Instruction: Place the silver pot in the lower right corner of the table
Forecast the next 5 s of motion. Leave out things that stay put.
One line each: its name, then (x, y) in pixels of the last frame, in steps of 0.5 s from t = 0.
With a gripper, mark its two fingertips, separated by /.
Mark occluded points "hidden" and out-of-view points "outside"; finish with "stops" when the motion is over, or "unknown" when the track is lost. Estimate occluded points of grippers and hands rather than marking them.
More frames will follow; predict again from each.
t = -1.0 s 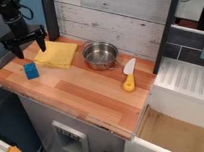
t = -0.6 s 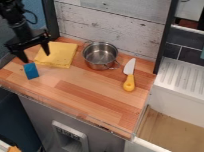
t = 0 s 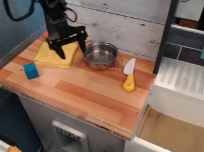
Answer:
silver pot: (100, 56) (100, 56) (100, 55) (98, 54) (93, 60) (94, 78) (98, 90) (102, 98) (104, 99) (105, 101) (106, 101)
robot gripper: (64, 59)/(84, 53) (75, 61)/(92, 56) (80, 63)/(88, 60) (81, 62)/(85, 60) (74, 68)/(79, 66) (70, 86)/(76, 84) (74, 97)/(79, 96) (79, 103)/(85, 102) (76, 102)/(90, 101) (73, 102)/(95, 101) (66, 90)/(91, 89)

